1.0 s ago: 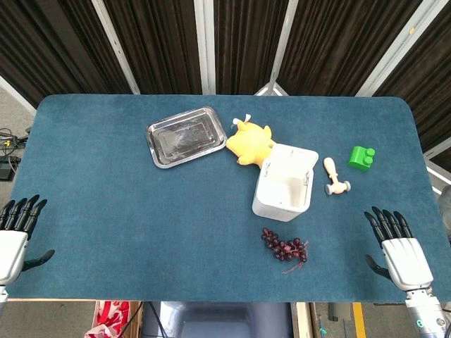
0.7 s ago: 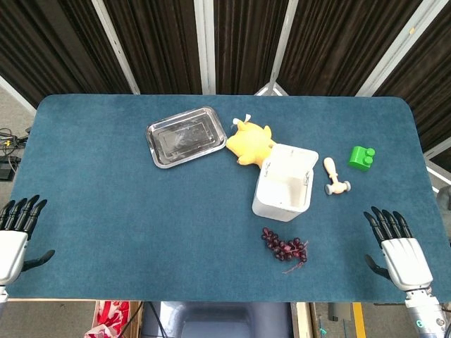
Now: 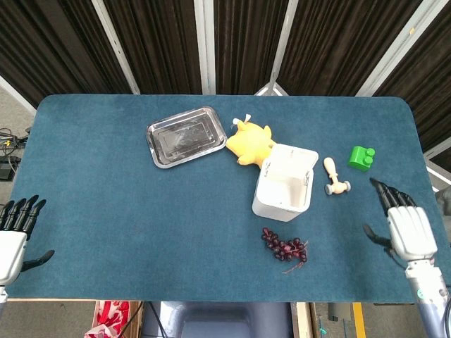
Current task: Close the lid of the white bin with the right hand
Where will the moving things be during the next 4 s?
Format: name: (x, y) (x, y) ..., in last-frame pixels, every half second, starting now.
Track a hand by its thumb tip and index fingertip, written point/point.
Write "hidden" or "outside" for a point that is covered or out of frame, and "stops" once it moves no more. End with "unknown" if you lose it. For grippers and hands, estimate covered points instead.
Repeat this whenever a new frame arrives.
right robot hand: (364, 226)/(371, 178) (364, 182)/(367, 144) (330, 163)/(328, 129) (311, 172)/(305, 149) (302, 187)/(290, 168) (304, 206)/(293, 185) (303, 218)/(292, 193) (304, 207)/(295, 179) (327, 221)/(328, 173)

